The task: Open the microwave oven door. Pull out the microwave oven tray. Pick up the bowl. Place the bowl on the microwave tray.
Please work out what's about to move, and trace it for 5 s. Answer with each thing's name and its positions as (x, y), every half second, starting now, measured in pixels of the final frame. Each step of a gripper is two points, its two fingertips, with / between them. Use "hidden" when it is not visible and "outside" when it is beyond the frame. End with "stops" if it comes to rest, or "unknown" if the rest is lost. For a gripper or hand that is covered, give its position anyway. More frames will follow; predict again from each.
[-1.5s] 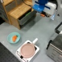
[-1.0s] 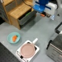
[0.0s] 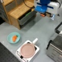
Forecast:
oven door with black frame and handle: (60, 30) (60, 30) (60, 30) (60, 30) (60, 30) (60, 30) (60, 30) (60, 30) (60, 30) (59, 30) (57, 30)
gripper: (42, 13)/(50, 16) (46, 15)/(55, 17) (51, 16)/(61, 18) (55, 18)/outside (58, 19)/outside outside outside outside outside (61, 27)/outside (57, 26)/outside

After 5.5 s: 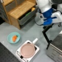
oven door with black frame and handle: (55, 30) (52, 31) (51, 31) (51, 32) stops
gripper: (52, 27)/(60, 26) (48, 28)/(54, 27) (44, 29)/(50, 27) (39, 28)/(45, 26) (40, 28)/(46, 26) (44, 28)/(51, 25) (47, 30)/(54, 26) (51, 32)/(57, 26) (54, 33)/(60, 26) (56, 34)/outside (56, 34)/outside

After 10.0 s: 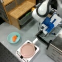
silver oven tray: hidden hidden hidden hidden hidden hidden hidden hidden hidden (61, 37) (59, 35)
gripper: (56, 34)/(61, 27) (53, 32)/(59, 26) (57, 35)/outside (60, 37)/outside (60, 38)/outside (60, 38)/outside (61, 39)/outside (61, 38)/outside outside (58, 35)/(60, 34) (56, 33)/(57, 32)

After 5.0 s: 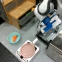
silver oven tray: (59, 35) (57, 33) (56, 33) (56, 33) stops
gripper: (56, 33)/(57, 32) (53, 32)/(55, 31) (53, 31)/(54, 30) (53, 31)/(54, 30) (50, 32)/(56, 28) (47, 30)/(54, 27) (45, 28)/(52, 26) (44, 22)/(52, 21) (42, 19)/(49, 19) (37, 17)/(43, 19) (30, 16)/(37, 19)

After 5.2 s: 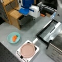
gripper: (26, 17)/(33, 20) (16, 15)/(22, 19) (9, 17)/(15, 21) (6, 21)/(12, 25) (7, 25)/(12, 29) (7, 29)/(12, 32) (5, 30)/(10, 34) (5, 33)/(10, 37) (6, 34)/(11, 38) (6, 34)/(11, 38) (7, 35)/(11, 38)

